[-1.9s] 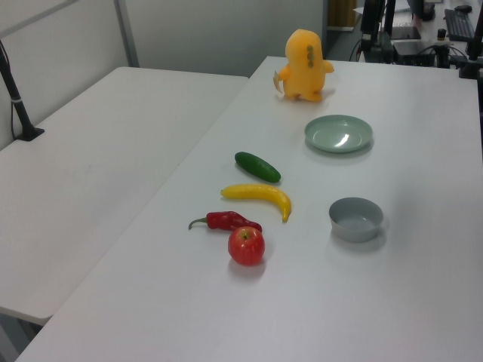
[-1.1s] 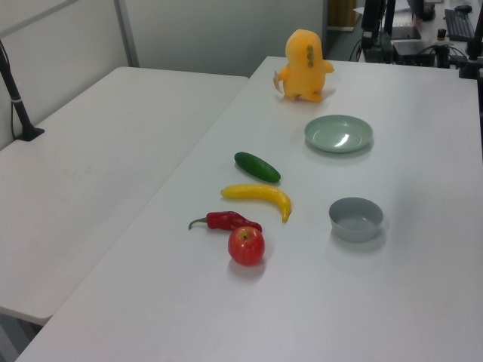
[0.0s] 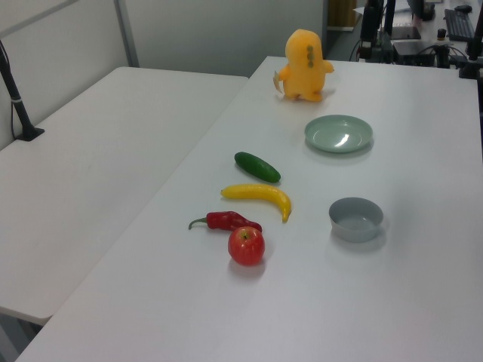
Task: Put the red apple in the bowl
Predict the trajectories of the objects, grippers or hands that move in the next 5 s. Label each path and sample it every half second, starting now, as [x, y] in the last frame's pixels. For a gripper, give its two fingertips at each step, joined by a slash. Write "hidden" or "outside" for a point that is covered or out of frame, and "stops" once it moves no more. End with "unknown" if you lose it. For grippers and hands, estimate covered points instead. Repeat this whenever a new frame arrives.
red apple: [246, 246] [246, 246] [246, 246] [246, 246] [246, 246] [246, 246] [246, 246] [246, 246] [246, 246] [244, 241] [249, 192]
gripper: [371, 48]/[365, 59] [361, 47]/[357, 58] [316, 71]/[305, 82] [276, 127]/[260, 141] [258, 179]/[242, 197] [252, 203]/[235, 224] [252, 216]/[235, 239] [253, 225]/[238, 250] [253, 233]/[241, 257] [250, 231]/[240, 253] [255, 182]/[241, 201]

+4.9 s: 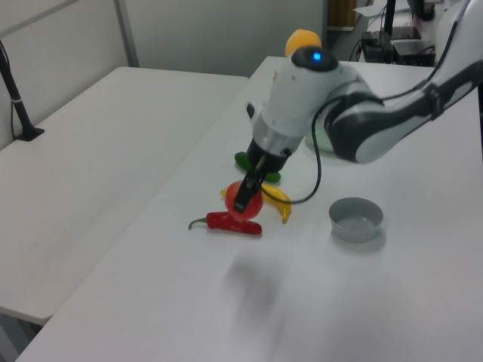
red apple: [244, 200] [286, 134] [334, 129] [374, 140] [376, 174] [356, 196] [350, 208] [354, 217] stops
gripper: [251, 189]/[238, 209] [291, 126]/[276, 141] [348, 111]/[342, 127] [374, 130]/[375, 146] [379, 164]/[381, 181] [358, 187]/[358, 204] [351, 199]/[351, 217] [351, 195]/[350, 216] [351, 164]/[346, 183] [373, 92]/[360, 107] [394, 43]/[376, 54]

